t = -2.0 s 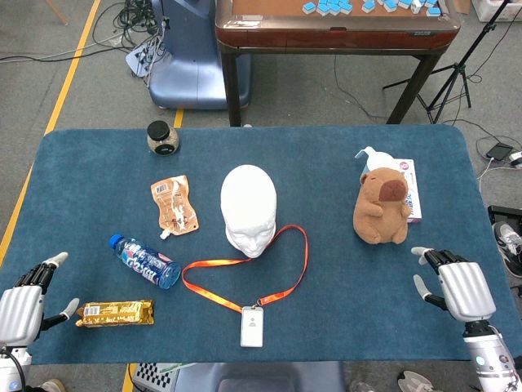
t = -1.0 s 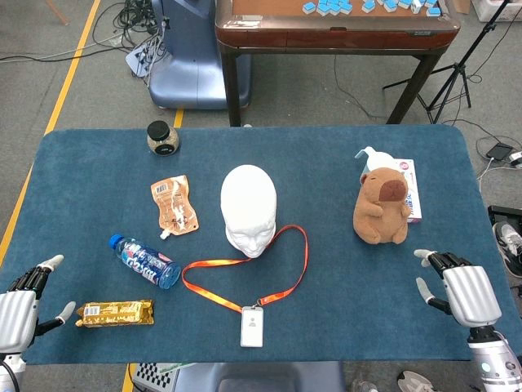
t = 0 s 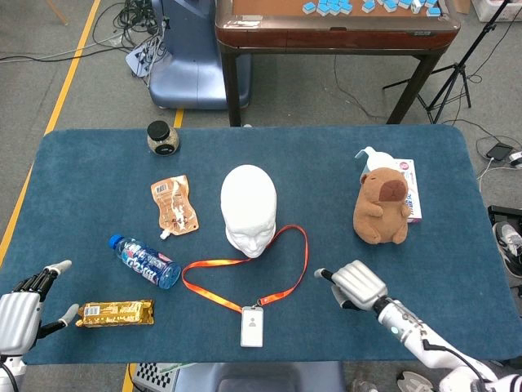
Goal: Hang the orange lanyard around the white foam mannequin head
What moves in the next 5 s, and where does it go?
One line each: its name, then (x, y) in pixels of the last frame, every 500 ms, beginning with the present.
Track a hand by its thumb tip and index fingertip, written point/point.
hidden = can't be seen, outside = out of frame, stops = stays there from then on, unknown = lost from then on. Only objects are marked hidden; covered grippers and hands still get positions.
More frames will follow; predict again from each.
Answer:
orange lanyard with white badge: (248, 289) (248, 289) (252, 291) (262, 296) stops
left robot hand: (77, 306)/(69, 263) (77, 310)/(69, 266) (80, 310)/(74, 266) (86, 308)/(82, 264) (90, 302)/(89, 260) (135, 286)/(143, 252) (168, 278)/(179, 248) (191, 276)/(199, 254) (203, 275)/(209, 256) (207, 272)/(212, 257) (208, 269)/(212, 258)
right robot hand: (334, 288)/(316, 274) (312, 284)/(296, 273) (328, 302)/(312, 291) (348, 319)/(331, 303) (348, 310)/(331, 283) (360, 302)/(347, 263) (362, 301)/(349, 261) (363, 301)/(350, 261) (365, 301)/(352, 262) (368, 301)/(355, 262) (370, 300)/(358, 261)

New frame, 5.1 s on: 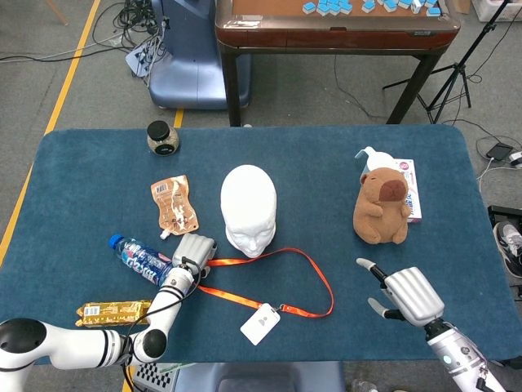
orange lanyard with white badge: (262, 296) (262, 296) (263, 296) (263, 297) (263, 298) (263, 298) (263, 299) (263, 300) (262, 300) (262, 297) (260, 285)
left robot hand: (209, 269)/(212, 258) (210, 266)/(212, 261) (214, 272)/(217, 266) (212, 276)/(215, 270) (211, 278)/(214, 272) (210, 279)/(212, 273) (208, 280)/(211, 274) (208, 280)/(210, 274) (208, 280)/(210, 274) (207, 276)/(209, 270) (204, 257)/(204, 252)
right robot hand: (370, 300)/(358, 261) (372, 300)/(360, 261) (374, 297)/(362, 258) (349, 286)/(341, 257) (325, 274)/(319, 251) (310, 267)/(306, 249) (298, 262)/(296, 249) (294, 260)/(294, 253) (292, 261)/(293, 255) (298, 259)/(299, 253) (308, 245)/(310, 240)

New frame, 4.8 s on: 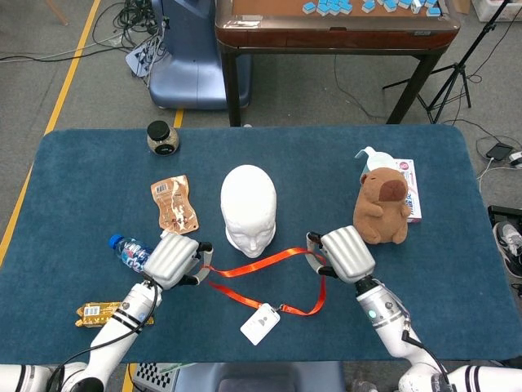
orange lanyard with white badge: (263, 292) (254, 274) (248, 251) (244, 232) (246, 223) (245, 226) stops
left robot hand: (207, 270)/(207, 265) (199, 238)/(198, 233) (196, 214)/(195, 209) (197, 194)/(196, 189) (202, 182)/(202, 173) (203, 179)/(199, 146) (187, 191)/(182, 136) (156, 220)/(156, 162) (145, 258)/(157, 221) (165, 277)/(184, 252) (194, 276)/(214, 252)
right robot hand: (308, 255)/(310, 249) (307, 231)/(309, 226) (301, 207)/(304, 203) (298, 186)/(301, 182) (301, 174)/(303, 165) (298, 182)/(301, 145) (299, 199)/(305, 140) (328, 215)/(333, 157) (376, 240)/(382, 189) (394, 255)/(401, 207) (397, 258)/(404, 211)

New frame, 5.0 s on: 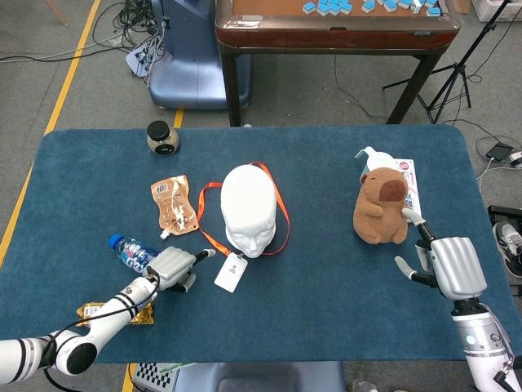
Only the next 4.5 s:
orange lanyard with white badge: (242, 228) (242, 228) (242, 227) (241, 234) (240, 237) (241, 239) (245, 246) stops
left robot hand: (194, 276)/(214, 252) (212, 274)/(229, 252) (218, 274)/(233, 253) (223, 296)/(241, 273) (200, 292)/(219, 267) (201, 304)/(219, 281) (211, 318)/(232, 297) (216, 329)/(239, 308) (204, 323)/(227, 298) (156, 292)/(173, 261)
right robot hand: (397, 258)/(404, 211) (403, 260)/(412, 212) (408, 261)/(418, 214) (409, 262)/(420, 216) (407, 262)/(417, 216) (408, 263)/(418, 216) (413, 265)/(424, 218) (415, 266)/(427, 219) (420, 269)/(431, 221) (423, 278)/(429, 231)

